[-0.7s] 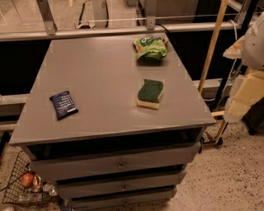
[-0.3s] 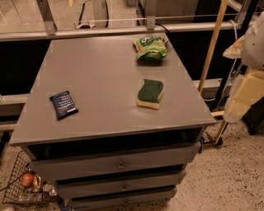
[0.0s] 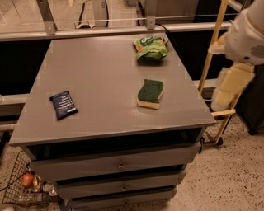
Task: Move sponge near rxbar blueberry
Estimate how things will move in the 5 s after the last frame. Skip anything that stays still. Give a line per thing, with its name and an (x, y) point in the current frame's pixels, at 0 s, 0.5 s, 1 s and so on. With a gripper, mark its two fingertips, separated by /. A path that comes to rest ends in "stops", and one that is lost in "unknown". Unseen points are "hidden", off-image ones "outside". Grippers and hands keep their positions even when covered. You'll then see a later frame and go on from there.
green and yellow sponge: (151, 94) (151, 94) (151, 94) (151, 94) (151, 94) (151, 95) (147, 91) (140, 84) (134, 76) (124, 77) (110, 79)
robot gripper: (210, 50)/(217, 108) (179, 52)/(195, 99) (158, 58)/(180, 98) (146, 66)/(172, 101) (146, 71)/(172, 104) (148, 80)/(165, 103) (145, 77)/(159, 98) (139, 69)/(153, 90) (132, 61)/(146, 82) (122, 62)/(137, 83) (106, 66)/(123, 83)

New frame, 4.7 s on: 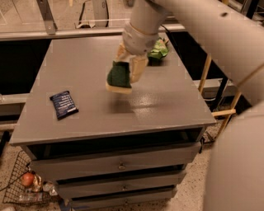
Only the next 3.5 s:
green and yellow sponge: (120, 77) (106, 80) (92, 84) (81, 88) (79, 90) (77, 90) stops
robot gripper: (118, 62)/(132, 81) (101, 68)/(118, 84) (84, 73)/(104, 86) (70, 79)/(93, 89) (68, 80)/(90, 90) (66, 80)/(88, 90) (62, 77)/(92, 90) (57, 71)/(98, 92)

